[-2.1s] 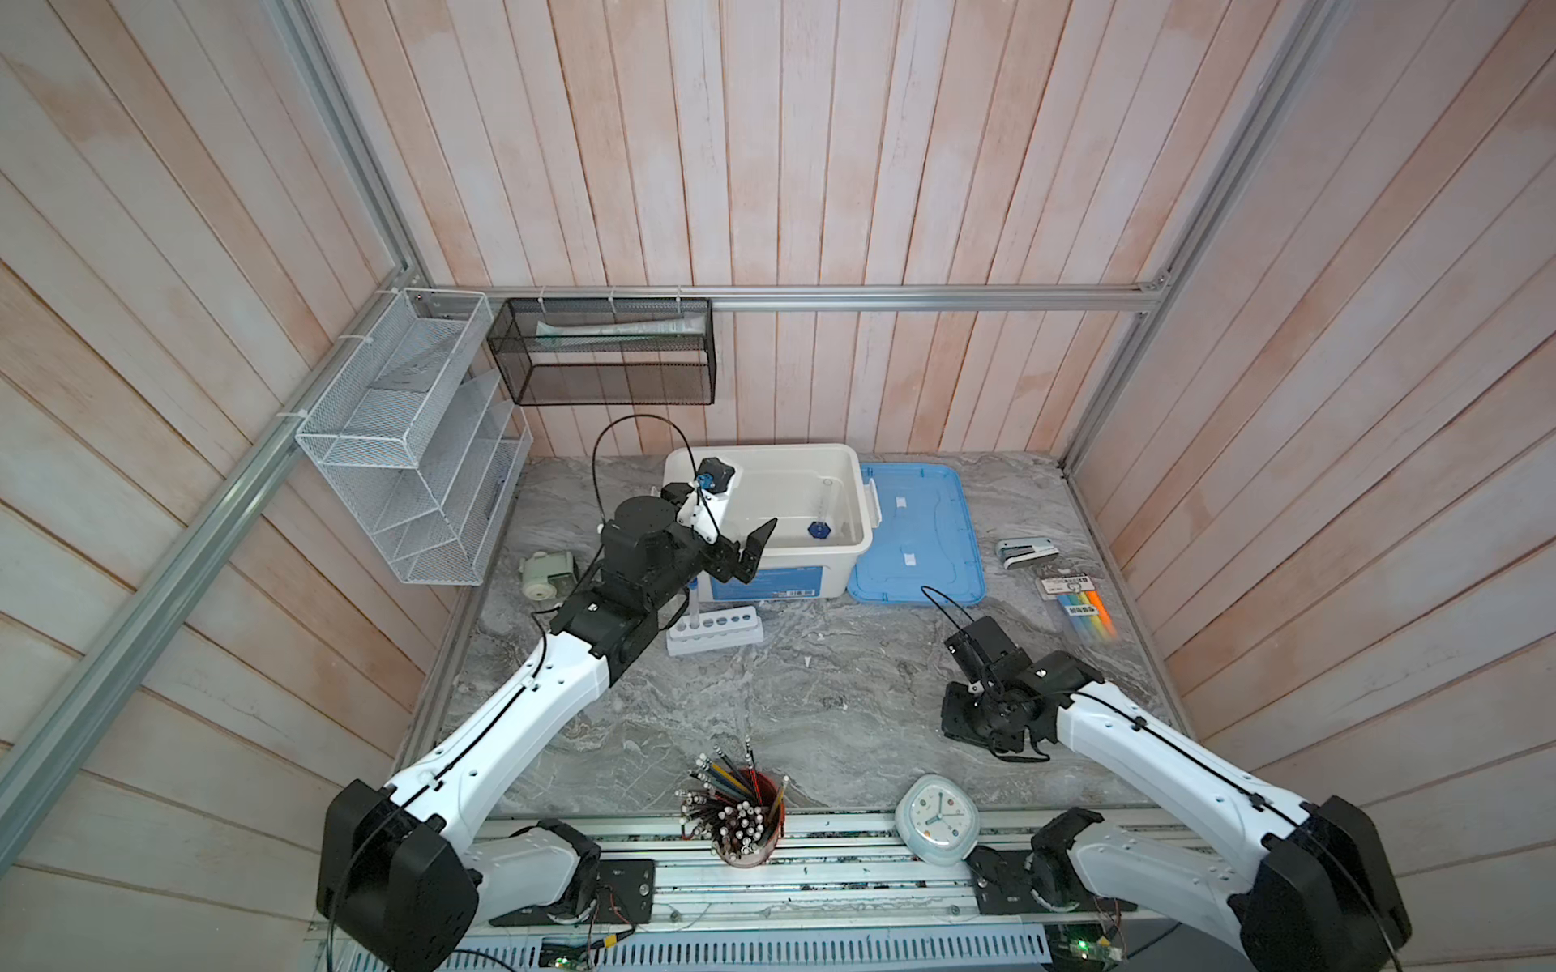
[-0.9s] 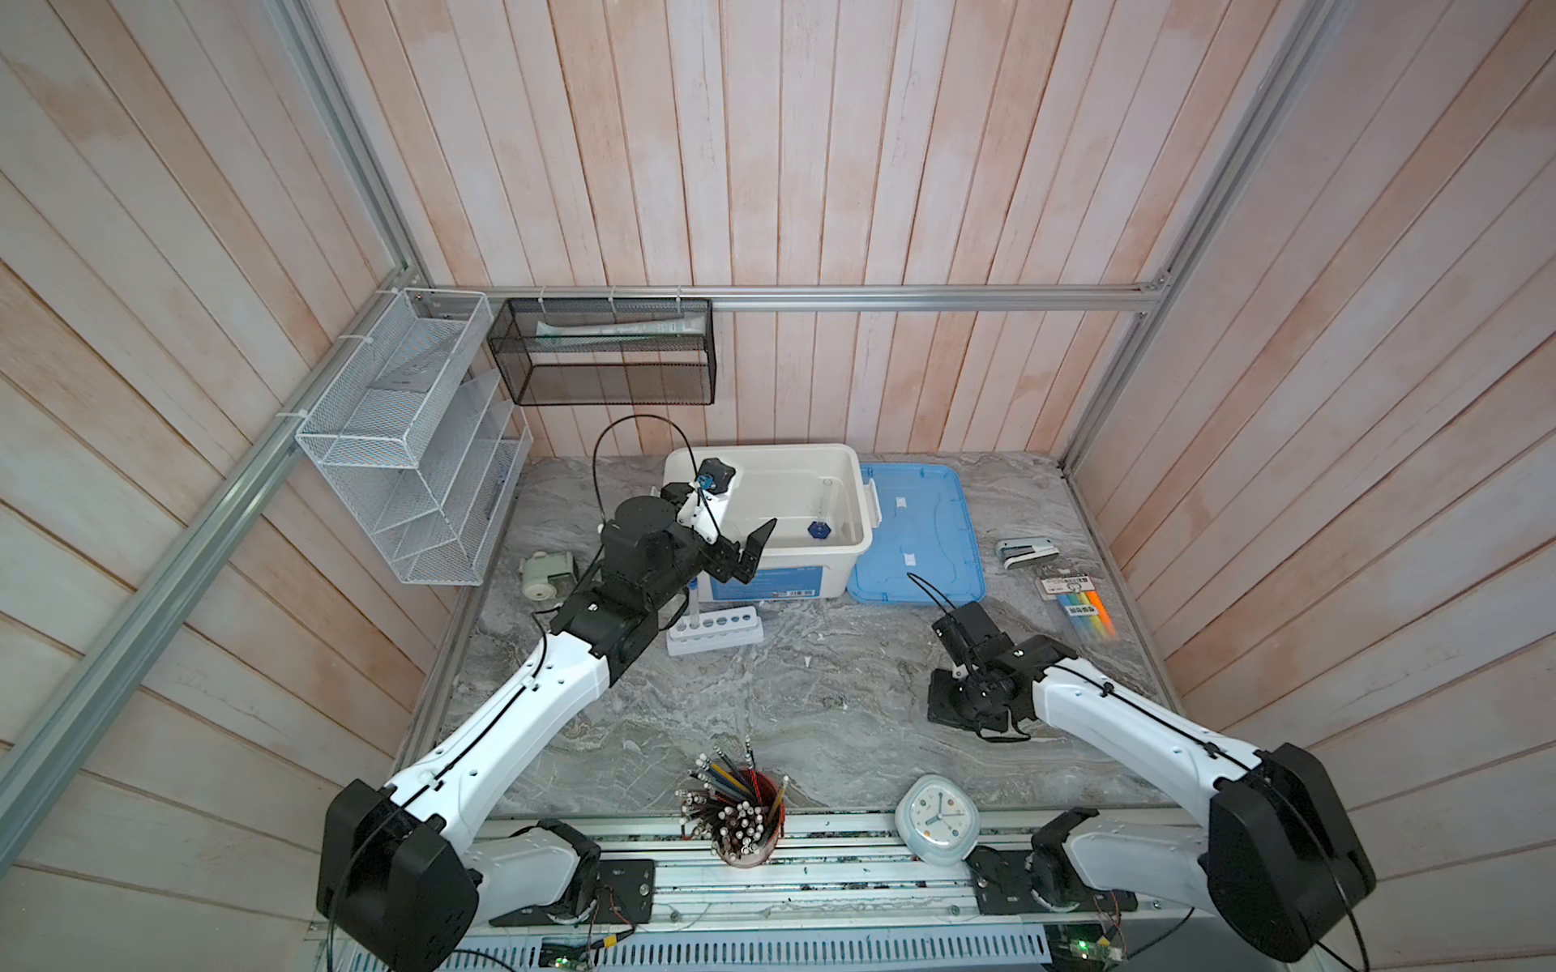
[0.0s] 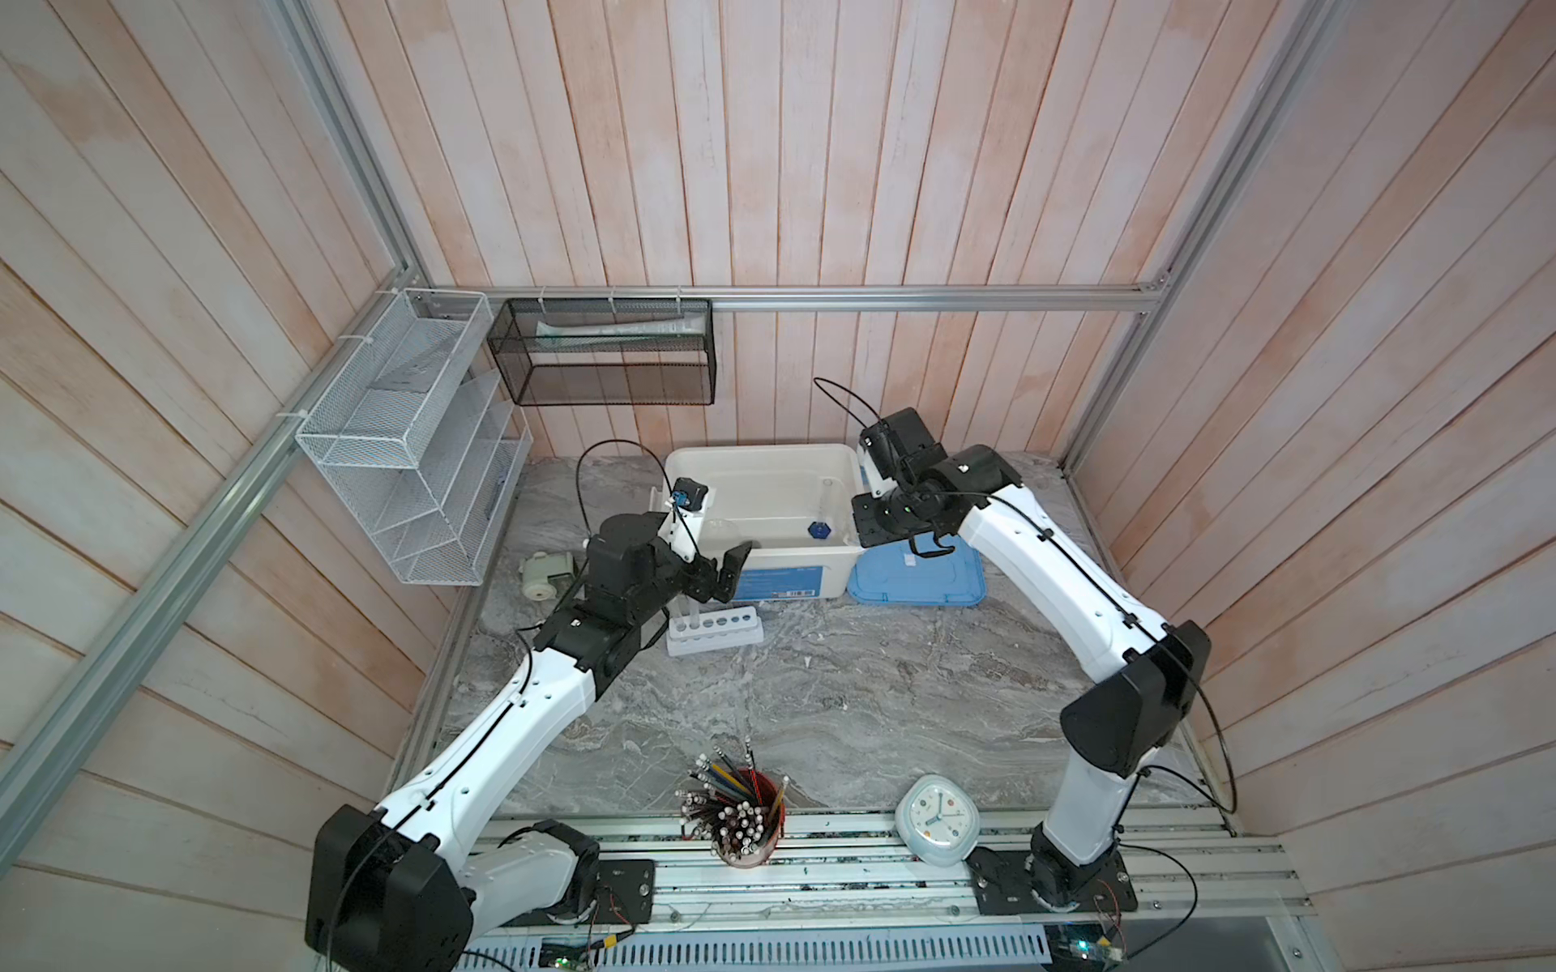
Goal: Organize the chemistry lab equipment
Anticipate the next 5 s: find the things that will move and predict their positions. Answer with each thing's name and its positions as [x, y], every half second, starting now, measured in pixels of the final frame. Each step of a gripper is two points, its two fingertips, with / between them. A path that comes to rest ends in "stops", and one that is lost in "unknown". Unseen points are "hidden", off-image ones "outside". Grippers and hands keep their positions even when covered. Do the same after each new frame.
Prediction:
robot's right gripper: [872, 524]/[873, 524] [824, 510]/[825, 510] [823, 527]/[823, 527] [821, 526]/[822, 525] [807, 524]/[808, 524] [807, 529]/[809, 529] [806, 538]/[808, 538] [806, 542]/[810, 541] [804, 545]/[814, 543] [801, 535]/[814, 531] [847, 457]/[866, 453]

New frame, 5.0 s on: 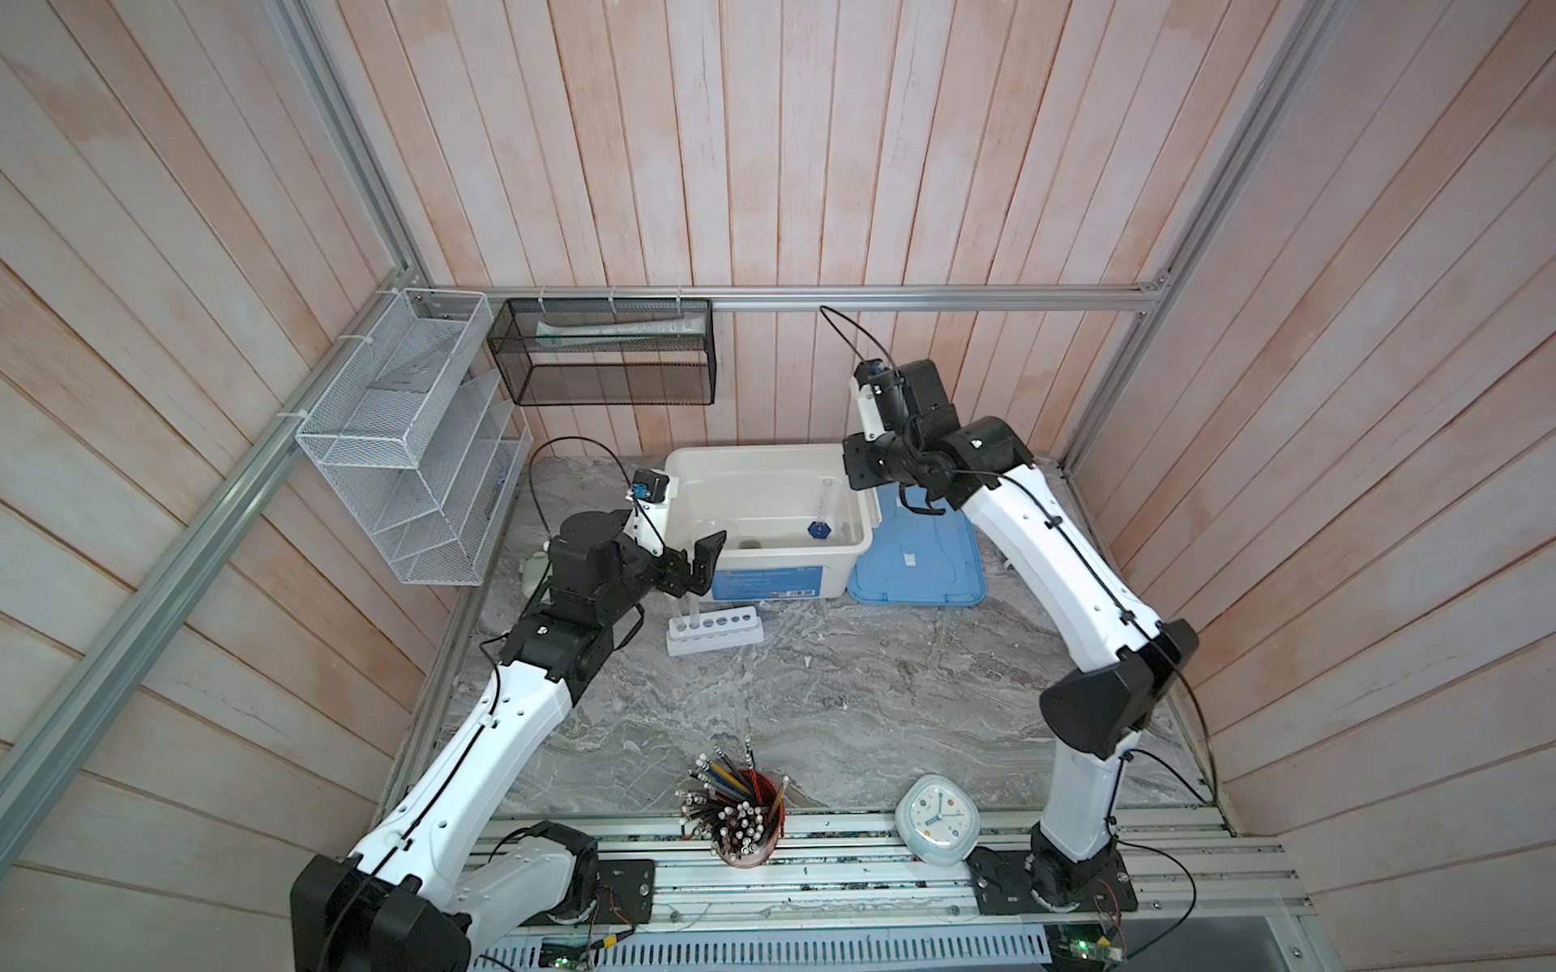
blue plastic lid: [914, 532] [914, 532] [914, 532] [914, 532] [914, 532] [914, 532] [917, 530] [931, 522] [959, 512] [990, 482] [991, 455]
robot's left gripper: [663, 512]/[723, 535] [636, 494]/[699, 514] [644, 504]/[705, 523] [645, 504]/[706, 524] [645, 506]/[706, 525] [643, 509]/[704, 526] [640, 512]/[701, 529] [641, 516]/[702, 533] [658, 517]/[714, 535] [679, 512]/[734, 533] [718, 515]/[768, 541]
robot's right gripper: [847, 457]/[866, 453] [980, 563]/[1000, 566] [989, 587]/[1004, 593] [974, 573]/[989, 577] [974, 583]/[988, 585] [978, 580]/[981, 580] [978, 579]/[979, 579] [999, 560]/[1000, 560] [1035, 554]/[1036, 554] [1076, 530]/[1077, 530] [1090, 506]/[1092, 506]

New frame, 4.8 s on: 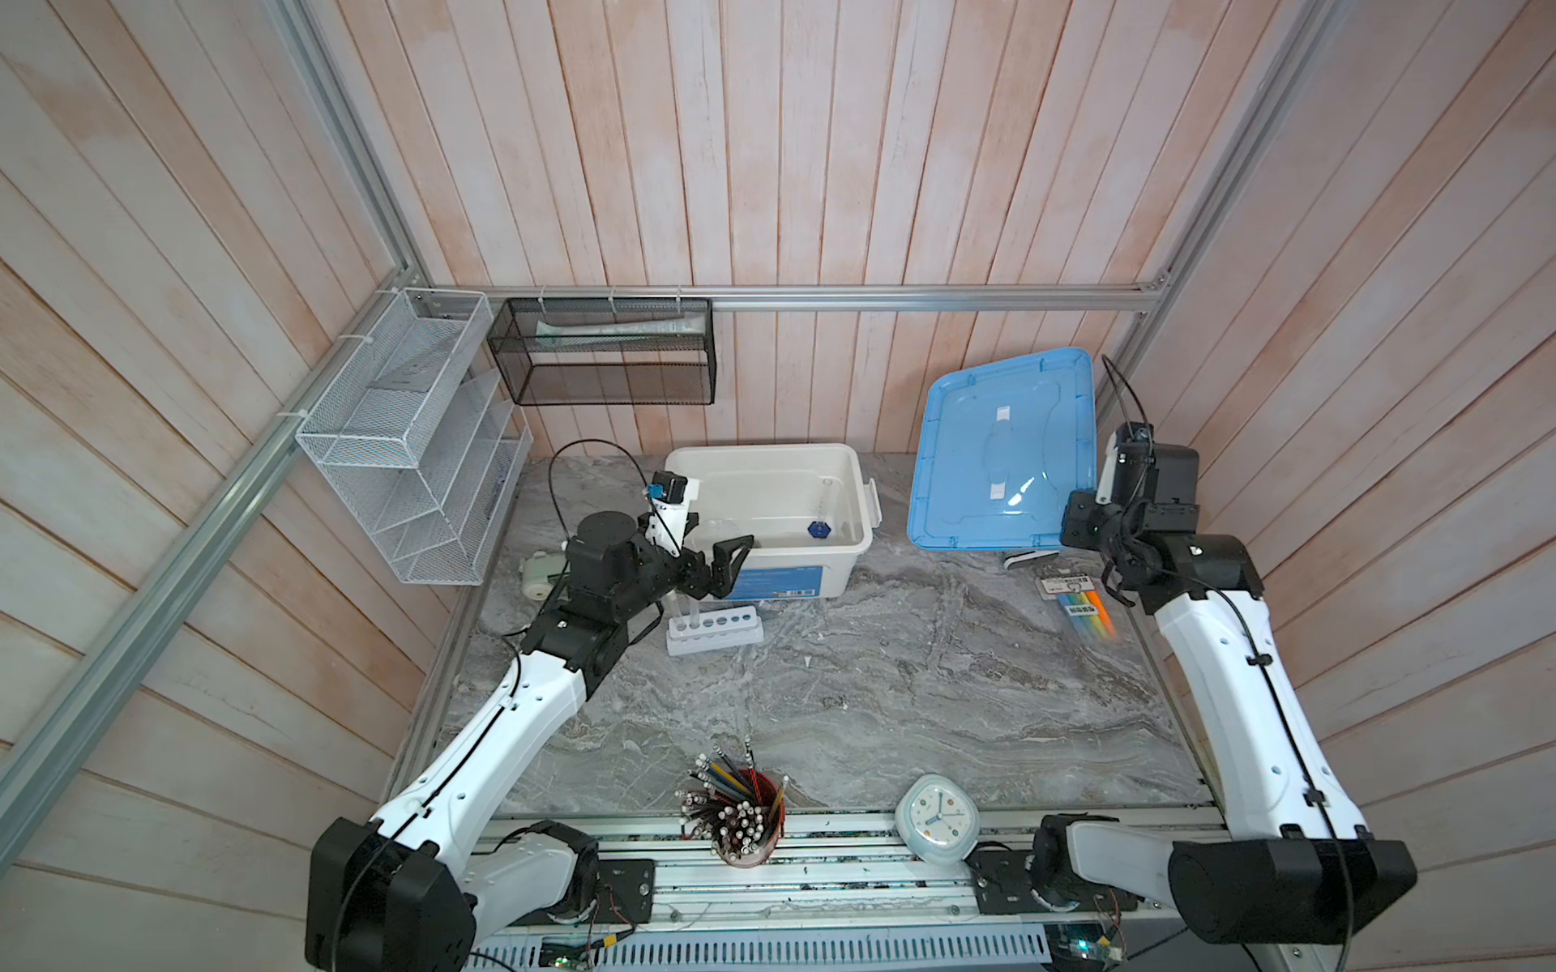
blue plastic lid: [1002, 454] [969, 456] [943, 456] [927, 454] [910, 456] [896, 455] [889, 444] [892, 435] [892, 433] [836, 403] [793, 400]
robot's left gripper: [699, 518]/[752, 540] [767, 519]/[809, 546] [812, 507]/[846, 529] [841, 498]/[869, 514] [849, 495]/[870, 508] [850, 494]/[865, 502] [849, 495]/[859, 501] [849, 490]/[853, 493] [841, 489]/[846, 492] [784, 464]/[792, 469] [724, 467]/[734, 473]
robot's right gripper: [1094, 509]/[1095, 509] [1059, 503]/[1061, 503] [1047, 504]/[1049, 504] [1038, 502]/[1039, 502] [1020, 504]/[1021, 504] [998, 515]/[999, 515] [993, 511]/[994, 511] [989, 510]/[991, 510] [983, 505]/[999, 504] [994, 499]/[1024, 497] [986, 475]/[1032, 473]

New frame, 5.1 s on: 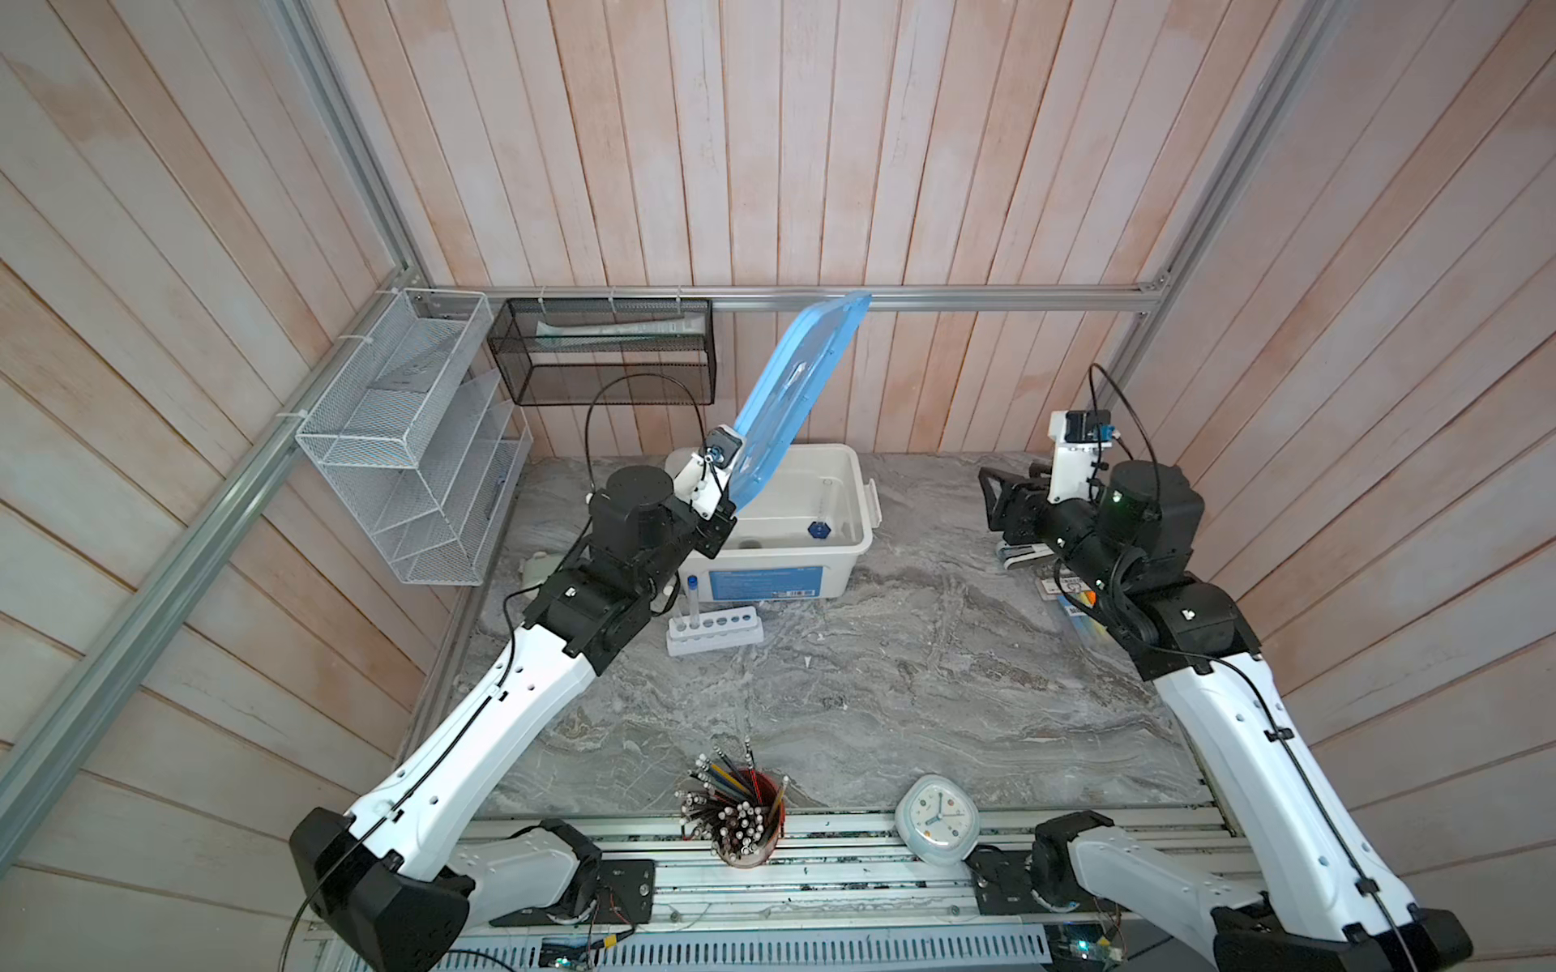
blue plastic lid: [788, 401] [756, 464] [768, 486] [777, 503] [783, 516] [783, 521] [785, 524] [787, 523] [786, 505] [791, 483] [807, 469]
robot's left gripper: [718, 468]/[728, 474] [696, 496]/[702, 503] [714, 513]/[717, 520] [722, 526]/[723, 533] [733, 536]/[734, 543] [733, 544]/[734, 550] [738, 543]/[740, 570] [744, 540]/[748, 580] [742, 539]/[751, 581] [733, 535]/[759, 582] [675, 495]/[738, 540]
robot's right gripper: [983, 471]/[1029, 468] [957, 460]/[991, 458] [929, 466]/[947, 471] [899, 489]/[915, 498] [877, 499]/[887, 509] [873, 510]/[877, 517] [874, 508]/[874, 513] [878, 491]/[877, 495] [879, 478]/[877, 482] [886, 462]/[885, 466] [902, 452]/[900, 456]

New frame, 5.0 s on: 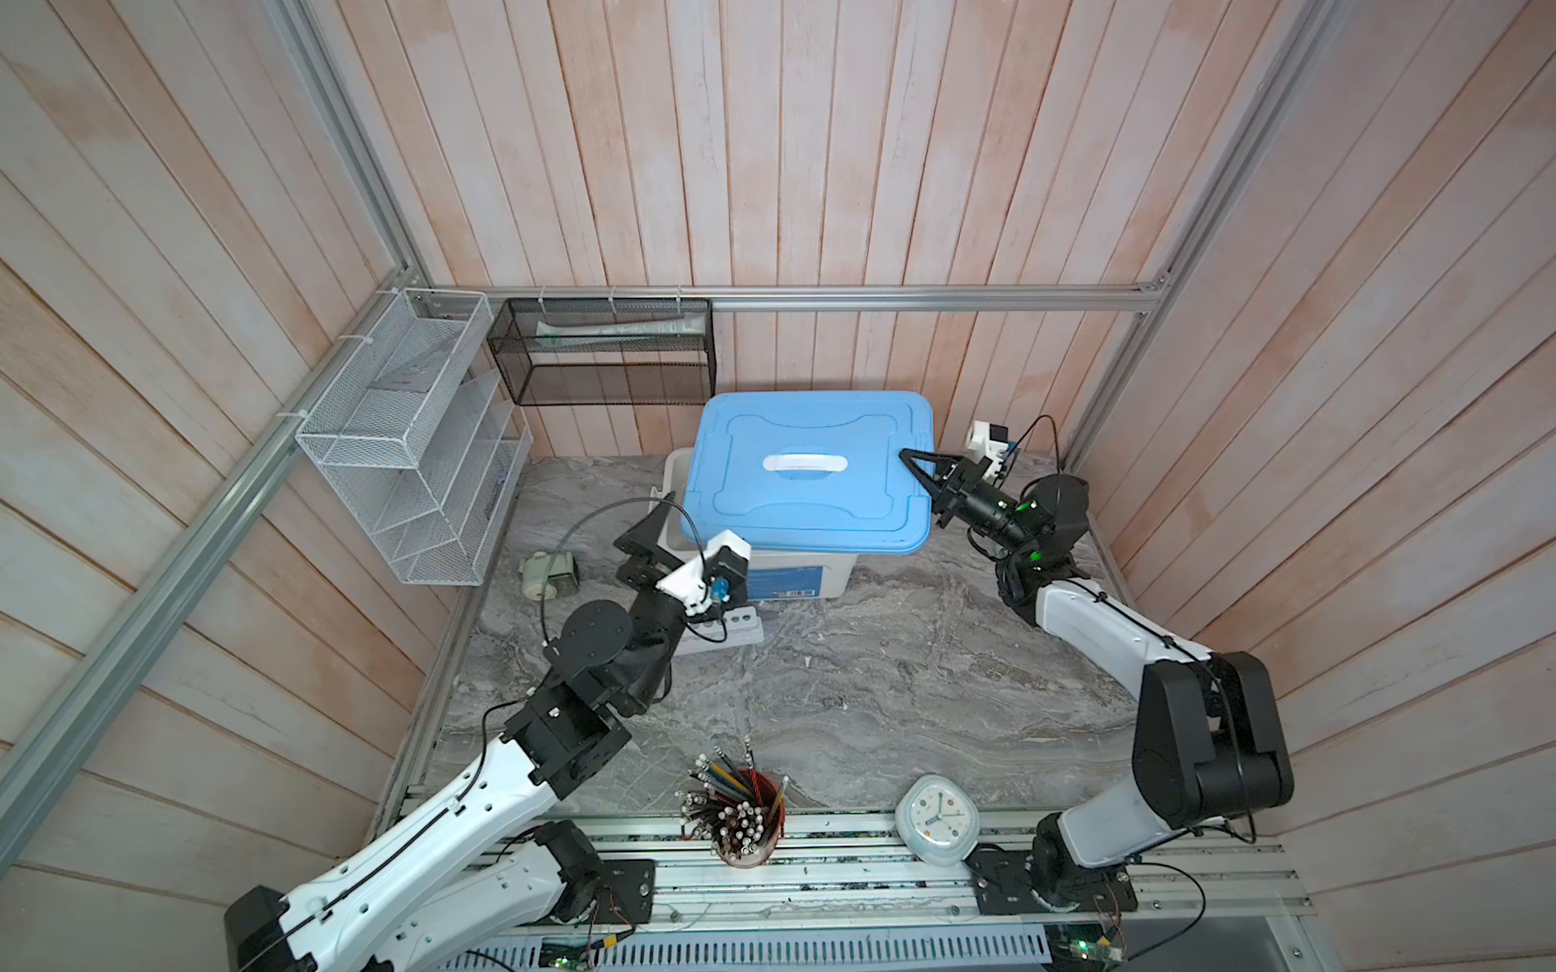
blue plastic lid: [807, 469] [817, 469] [814, 476] [790, 484] [773, 491] stops
robot's left gripper: [675, 495]/[738, 540] [587, 472]/[657, 488] [606, 486]/[655, 490] [611, 492]/[658, 494] [615, 500]/[660, 501] stops
robot's right gripper: [902, 452]/[900, 456] [911, 452]/[909, 455] [908, 458]/[906, 462] [875, 461]/[874, 464] [855, 466]/[854, 469] stops

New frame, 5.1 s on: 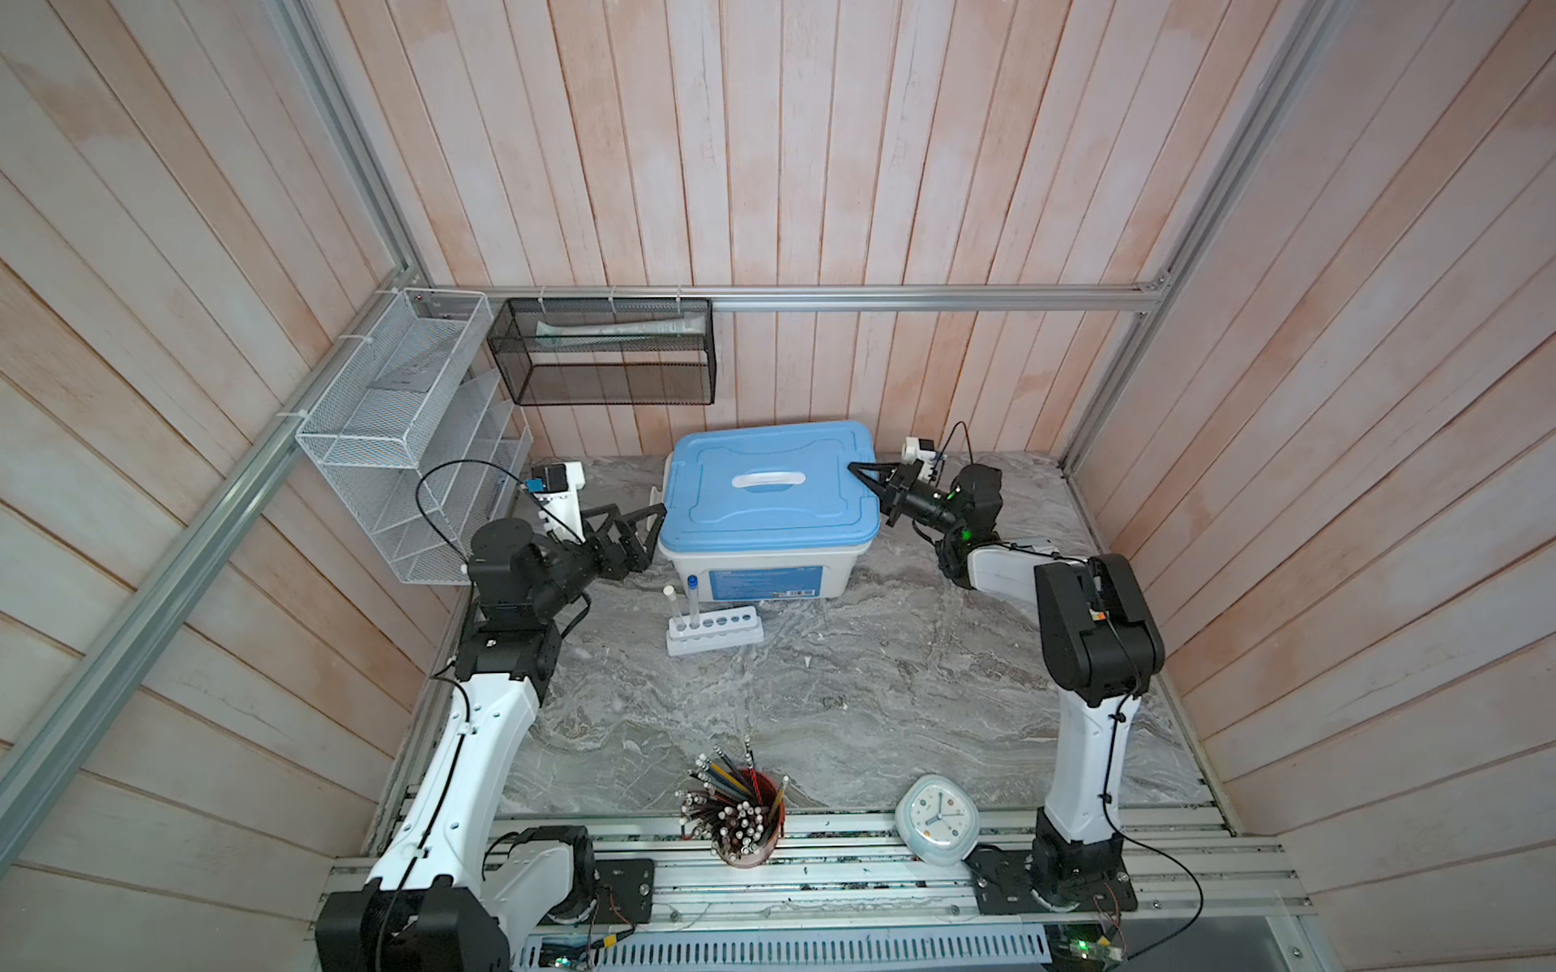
robot's left gripper: [617, 507]/[663, 509] [618, 508]/[663, 509] [618, 509]/[664, 511] [617, 510]/[663, 511] [617, 507]/[662, 509] [616, 506]/[662, 507] [616, 509]/[662, 510] [655, 501]/[711, 515] [711, 488]/[765, 511] [742, 488]/[791, 514] [748, 487]/[797, 514]
robot's right gripper: [848, 466]/[848, 470] [842, 463]/[842, 466] [840, 469]/[839, 473] [843, 467]/[841, 474] [857, 470]/[855, 479] [863, 473]/[861, 482] [873, 474]/[871, 483] [887, 471]/[892, 481] [907, 505]/[921, 516] [905, 508]/[918, 519] [890, 509]/[903, 524]

